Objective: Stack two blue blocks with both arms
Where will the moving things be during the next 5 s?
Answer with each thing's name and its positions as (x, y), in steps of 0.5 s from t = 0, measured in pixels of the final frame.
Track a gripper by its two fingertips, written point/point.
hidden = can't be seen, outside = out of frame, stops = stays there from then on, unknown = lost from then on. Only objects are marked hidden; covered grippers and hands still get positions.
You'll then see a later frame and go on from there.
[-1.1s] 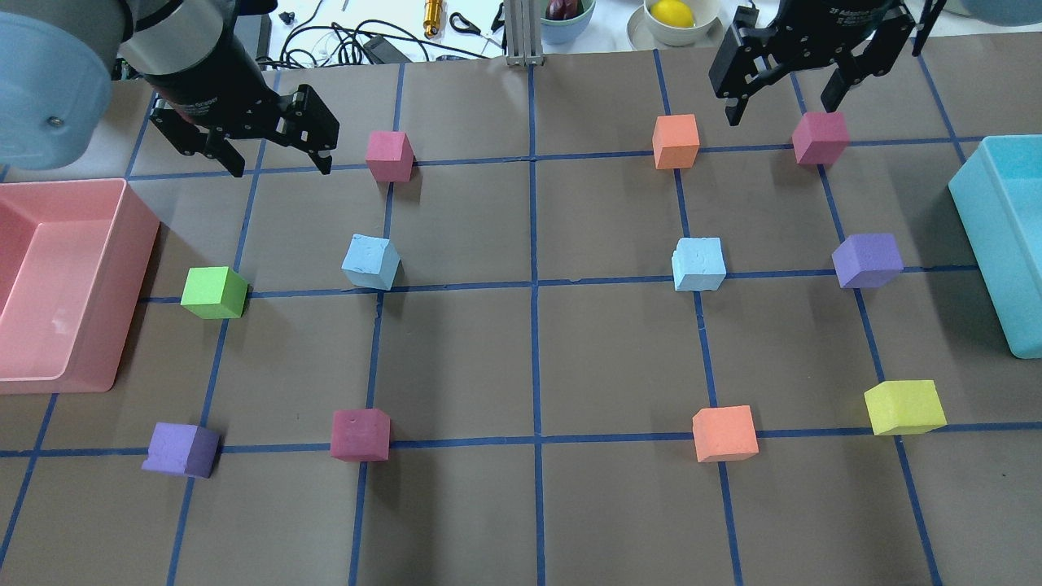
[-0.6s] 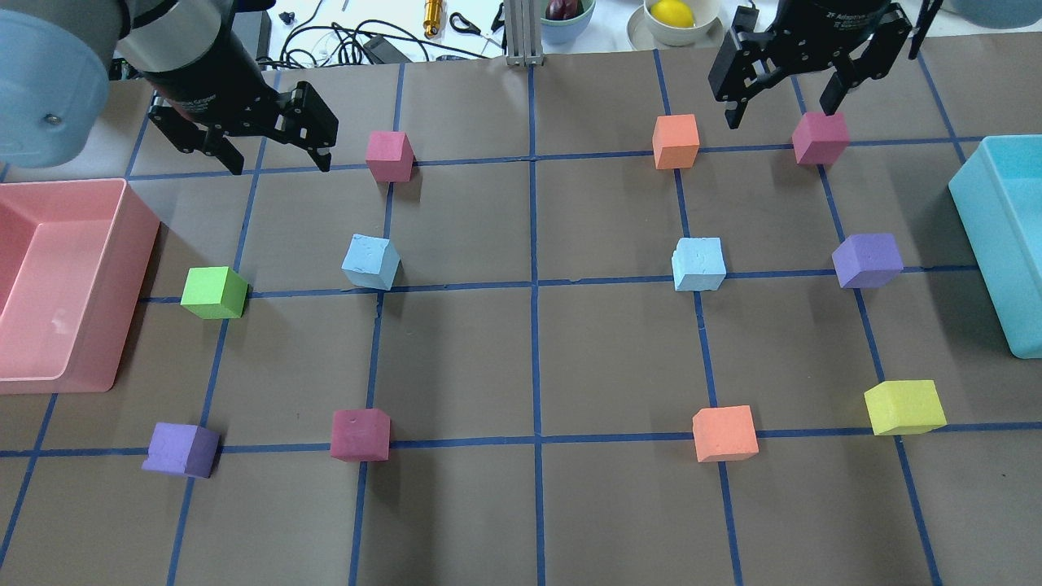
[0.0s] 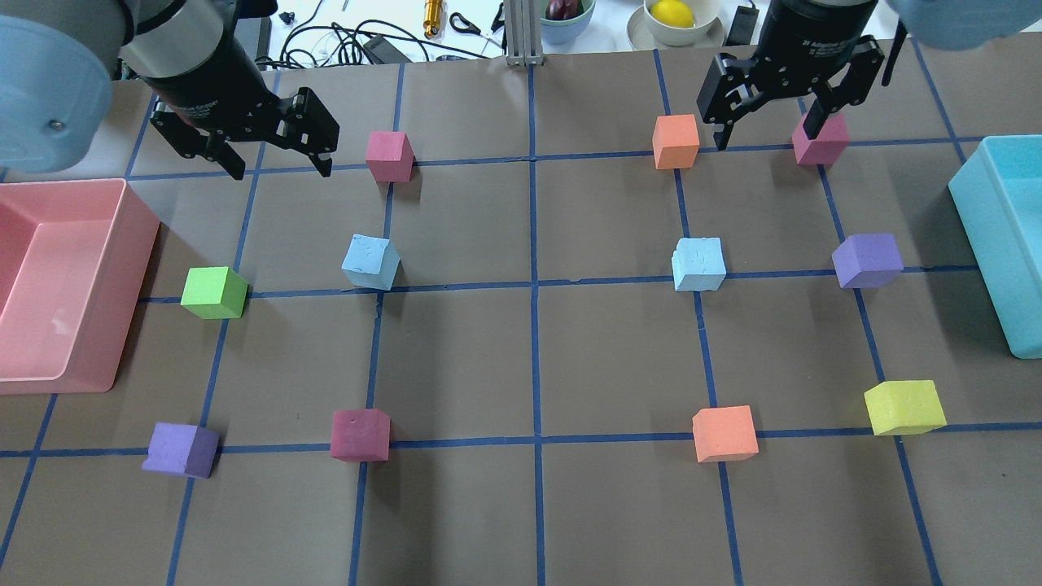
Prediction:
light blue block: (371, 262) (371, 262) (371, 262) (371, 262) (371, 262) (372, 262) (374, 260) (398, 246) (421, 231) (460, 229) (513, 245)
light blue block: (698, 264) (698, 264) (698, 264) (696, 261) (690, 254) (620, 245) (552, 277) stops
robot's left gripper: (247, 174)/(326, 171) (252, 178)/(330, 175) (285, 193)/(355, 191) (327, 230)/(386, 229) (342, 250)/(397, 250) (347, 257)/(399, 257) (359, 253)/(389, 252) (358, 232)/(386, 232) (373, 216)/(402, 215) (453, 222)/(484, 218) (517, 248)/(548, 243)
robot's right gripper: (711, 151)/(790, 144) (683, 185)/(753, 180) (672, 234)/(732, 226) (674, 262)/(718, 253) (654, 239)/(686, 236) (557, 260)/(589, 259) (540, 271)/(572, 270) (524, 272)/(580, 270) (558, 211)/(622, 209) (663, 145)/(742, 134) (692, 142)/(773, 130)

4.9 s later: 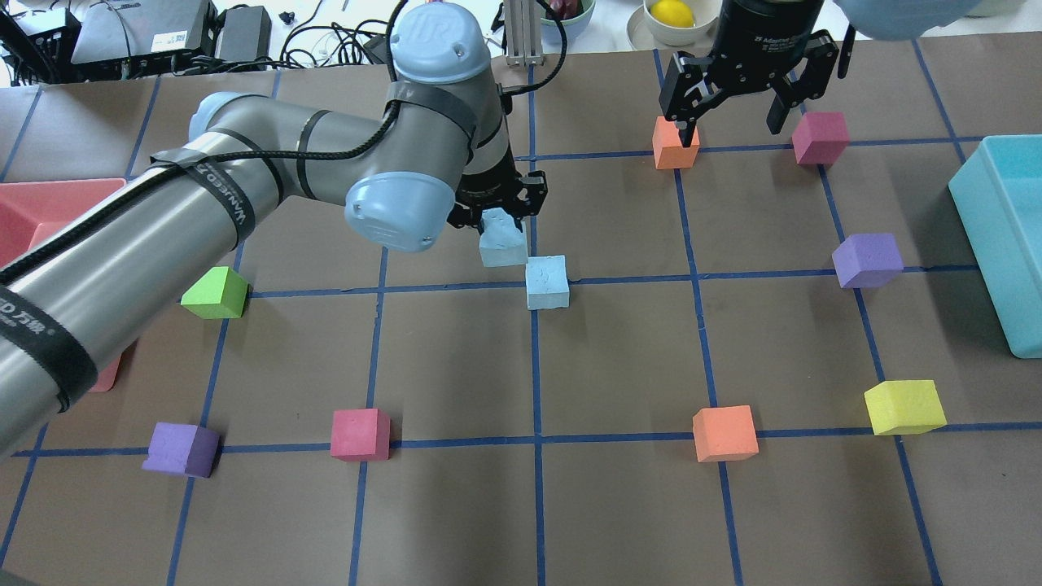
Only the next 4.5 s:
light blue block: (503, 238) (539, 265) (547, 262) (547, 259) stops
robot's left gripper: (502, 240)/(533, 234) (527, 263)/(558, 259) (529, 255)/(559, 251) (529, 251)/(559, 248) (530, 250)/(560, 246) (534, 245)/(563, 242) (522, 250)/(570, 247) (485, 210)/(549, 208) (381, 179)/(451, 176) (280, 167)/(360, 167)

